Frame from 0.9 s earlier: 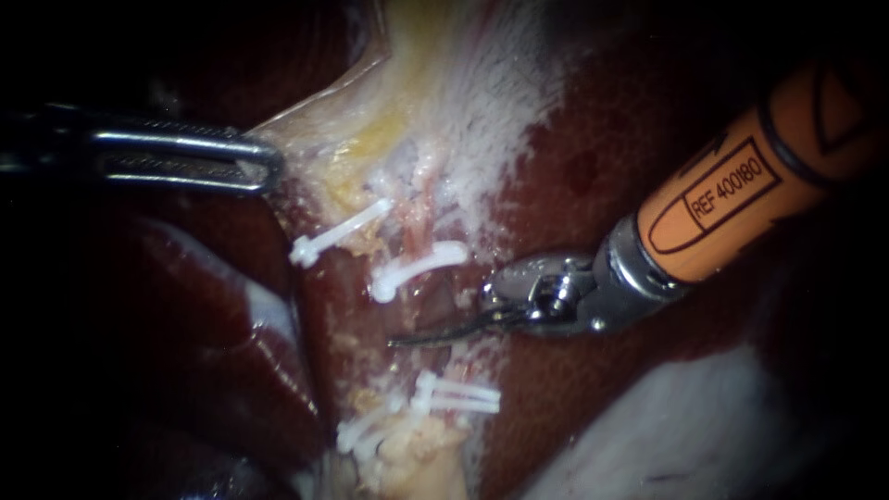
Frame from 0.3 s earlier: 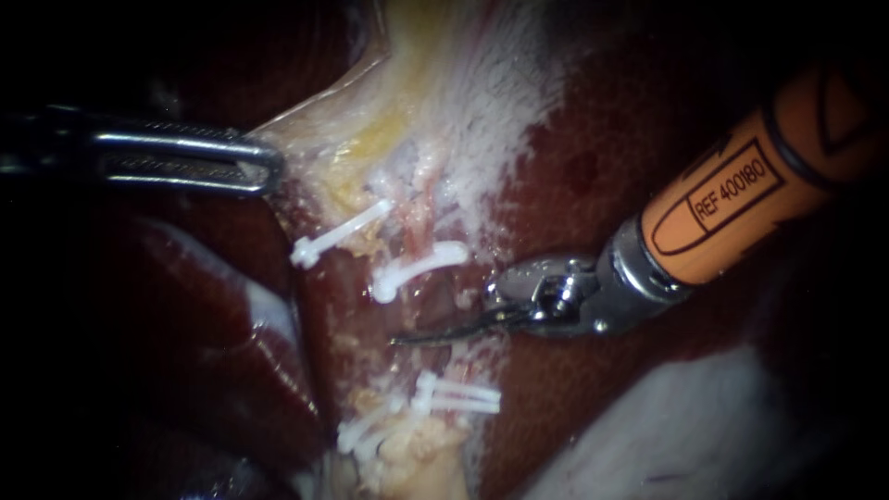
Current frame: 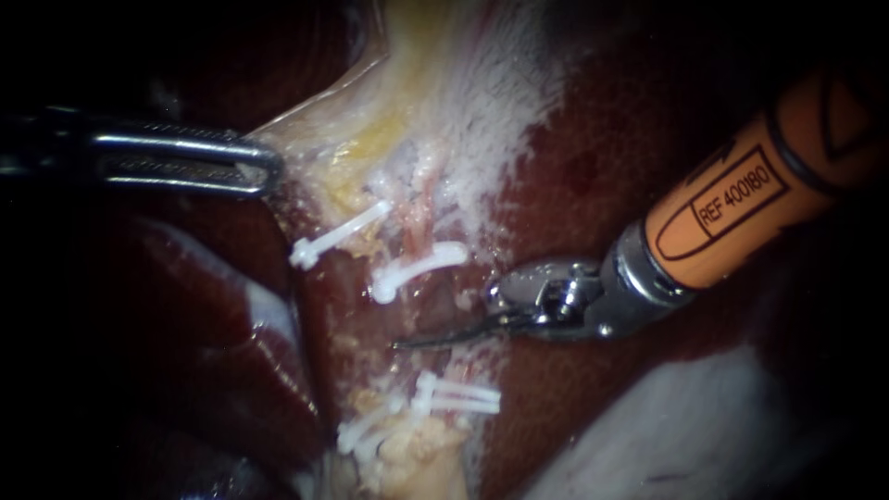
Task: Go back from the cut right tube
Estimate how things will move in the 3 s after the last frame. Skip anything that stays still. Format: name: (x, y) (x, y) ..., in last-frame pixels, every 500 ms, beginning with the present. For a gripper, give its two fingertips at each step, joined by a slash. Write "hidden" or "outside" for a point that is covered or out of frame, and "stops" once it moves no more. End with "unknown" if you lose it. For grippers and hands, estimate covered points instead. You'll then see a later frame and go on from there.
pale yellow gallbladder: (386, 136) (385, 137) (383, 139) (385, 140) (385, 140) (398, 141) (406, 142)
white surgical clip: (339, 233) (339, 235) (336, 236) (338, 237) (336, 237) (387, 256) (417, 267)
white surgical clip: (417, 269) (417, 269) (417, 269) (420, 271) (421, 269) (443, 269) (456, 268)
left gripper: (279, 164)/(274, 183) (278, 167)/(272, 186) (275, 168)/(269, 187) (279, 171)/(274, 190) (278, 168)/(272, 187) (328, 207)/(322, 226) (358, 231)/(351, 249)
right gripper: (392, 344)/(396, 349) (394, 329)/(399, 371) (425, 321)/(436, 371) (511, 278)/(538, 342) (545, 231)/(579, 307) stops

